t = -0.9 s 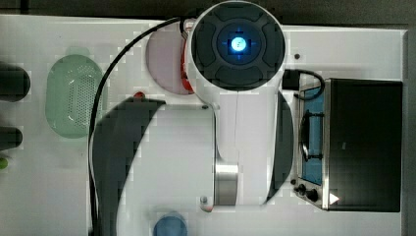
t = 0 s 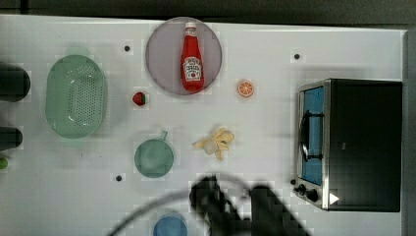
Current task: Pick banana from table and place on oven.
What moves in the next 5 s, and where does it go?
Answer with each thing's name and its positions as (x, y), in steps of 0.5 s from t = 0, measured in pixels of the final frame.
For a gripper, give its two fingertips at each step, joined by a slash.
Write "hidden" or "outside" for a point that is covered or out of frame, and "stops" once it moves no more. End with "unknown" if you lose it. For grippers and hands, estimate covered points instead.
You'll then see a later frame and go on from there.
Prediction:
gripper: (246, 229)/(212, 187) (234, 160)/(211, 131) (228, 159)/(209, 135) (232, 148)/(216, 125) (227, 159)/(214, 142) (221, 149)/(215, 141) (222, 139)/(216, 132) (228, 141)/(220, 130) (251, 144)/(243, 132) (324, 152)/(316, 139) (373, 162)/(364, 153)

